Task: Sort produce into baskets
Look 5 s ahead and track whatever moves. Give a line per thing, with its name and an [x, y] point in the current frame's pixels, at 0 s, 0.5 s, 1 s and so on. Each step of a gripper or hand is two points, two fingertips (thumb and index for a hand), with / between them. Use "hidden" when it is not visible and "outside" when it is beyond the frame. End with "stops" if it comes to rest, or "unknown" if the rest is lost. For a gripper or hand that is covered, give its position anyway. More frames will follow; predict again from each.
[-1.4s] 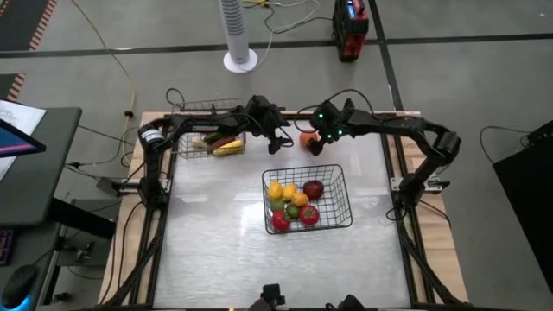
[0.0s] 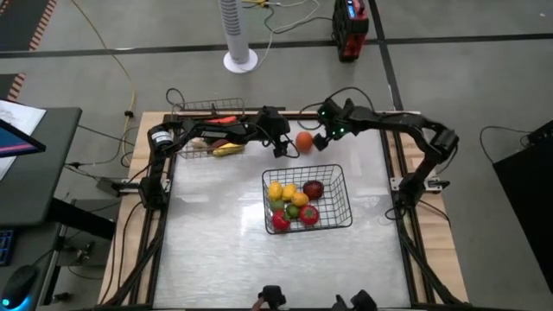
large orange: [304, 141] [302, 139] [299, 138] [297, 137] [299, 138] [300, 139] [302, 140] [306, 162] [311, 184] [324, 203] [328, 213]
robot's left gripper: [289, 126]/[293, 141] [288, 136]/[288, 151] [287, 139]/[286, 153] [289, 133]/[289, 148] [288, 134]/[289, 148] [289, 135]/[290, 149] [286, 121]/[288, 136] [280, 120]/[282, 137] [269, 130]/[271, 149] [269, 147]/[269, 166] [251, 154]/[254, 173]
robot's right gripper: [317, 142]/[331, 132] [305, 149]/[315, 135] [307, 155]/[313, 140] [303, 147]/[310, 132] [294, 145]/[298, 129] [295, 151]/[298, 137] [299, 144]/[302, 130] [304, 164]/[306, 147] [310, 192]/[313, 174] [319, 195]/[322, 176] [329, 190]/[335, 172]

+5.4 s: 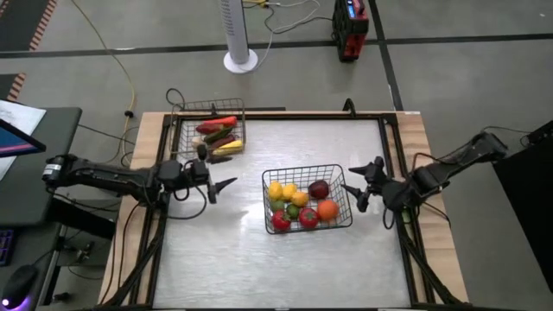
robot's left gripper: [233, 159]/[238, 177] [223, 164]/[228, 181] [218, 168]/[222, 186] [212, 164]/[218, 181] [212, 163]/[218, 181] [211, 162]/[217, 179] [211, 162]/[217, 180] [212, 163]/[218, 180] [212, 163]/[218, 180] [212, 166]/[217, 185] [215, 170]/[218, 189]
robot's right gripper: [341, 185]/[349, 169] [348, 185]/[355, 168] [352, 186]/[360, 169] [359, 176]/[368, 162] [356, 182]/[363, 168] [348, 198]/[350, 180] [328, 202]/[327, 183] [335, 198]/[334, 180] [344, 200]/[341, 182] [346, 206]/[342, 187] [346, 205]/[342, 187]

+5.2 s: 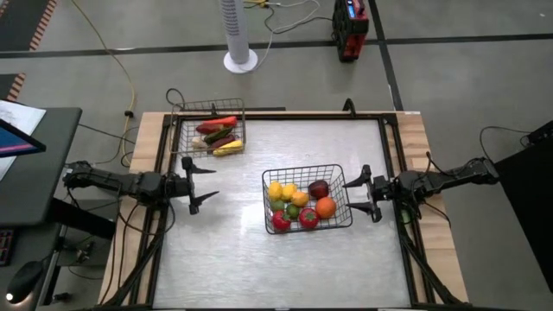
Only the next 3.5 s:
hand on the left: outside outside outside outside [25, 284]/[16, 278] [33, 284]/[24, 275] [43, 284]/[36, 270] [48, 283]/[42, 268]

